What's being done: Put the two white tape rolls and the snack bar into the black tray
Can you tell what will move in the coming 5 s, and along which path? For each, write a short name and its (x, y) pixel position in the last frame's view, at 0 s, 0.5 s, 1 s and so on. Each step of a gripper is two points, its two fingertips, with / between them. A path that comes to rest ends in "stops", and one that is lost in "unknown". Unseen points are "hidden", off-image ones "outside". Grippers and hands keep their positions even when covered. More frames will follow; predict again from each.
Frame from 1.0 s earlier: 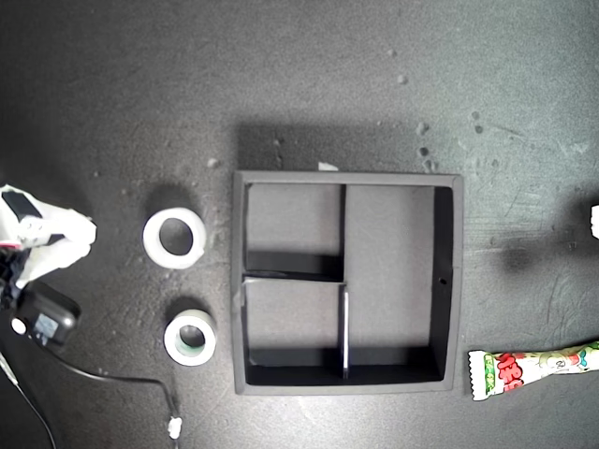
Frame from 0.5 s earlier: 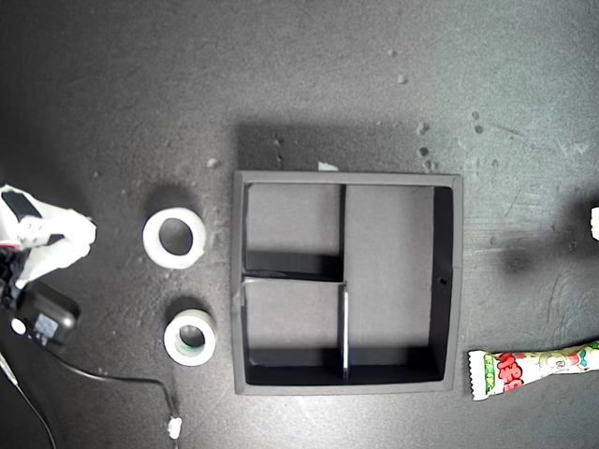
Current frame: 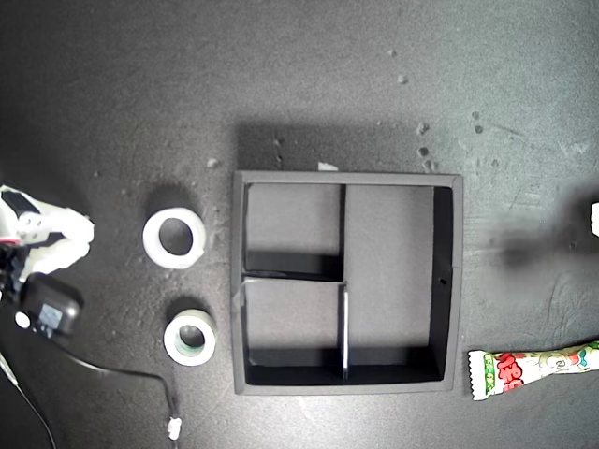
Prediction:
wide white tape roll: (174, 238) (174, 238) (174, 238) (174, 238) (174, 238) (168, 231) (269, 244) (284, 246) stops
colorful wrapped snack bar: (557, 363) (557, 363) (557, 363) (557, 363) (557, 363) (557, 363) (557, 363) (557, 363) (557, 363) (560, 366) (566, 374)
left gripper: (93, 229)/(88, 246) (126, 210)/(113, 257) (142, 253)/(133, 275) (158, 245)/(145, 266) (175, 237)/(156, 257) (173, 229)/(158, 242) (273, 245)/(258, 255) (288, 244)/(269, 260) (248, 258)/(216, 291) (193, 337)/(177, 365) (193, 365)/(199, 387)
right gripper: (592, 227)/(593, 210) (567, 212)/(571, 191) (558, 232)/(563, 209) (559, 218)/(564, 195) (559, 203)/(566, 181) (565, 167)/(574, 145) outside (501, 331)/(546, 364) (529, 334)/(554, 391) (544, 335)/(552, 387) (552, 356)/(555, 381)

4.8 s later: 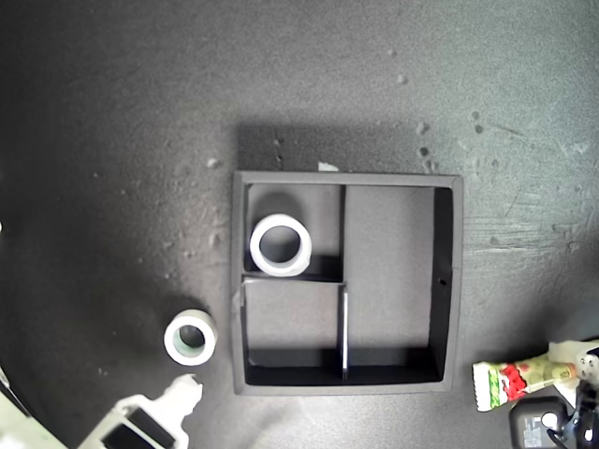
small white tape roll: (190, 337) (190, 337) (190, 337) (191, 339) (187, 337) (219, 348) (284, 371) (294, 355) (292, 329) stops
colorful wrapped snack bar: (563, 369) (569, 380) (558, 421) (519, 353) (489, 251) (495, 263) (468, 303) (434, 280) (420, 287) (387, 271) (374, 265)
left gripper: (194, 380)/(200, 398) (193, 342)/(197, 369) (192, 334)/(196, 365) (193, 334)/(196, 361) (189, 336)/(192, 356) (220, 347)/(221, 366) (285, 368)/(280, 387) (299, 350)/(289, 373) (262, 316)/(250, 344) (165, 301)/(158, 324) (119, 285)/(114, 305)
right gripper: (549, 350)/(555, 379) (555, 365)/(555, 384) (513, 400)/(519, 423) (475, 349)/(485, 351) (458, 266)/(468, 240) (465, 274)/(473, 260) (444, 309)/(452, 321) (412, 289)/(419, 297) (426, 330)/(434, 338) (463, 394)/(471, 405) outside

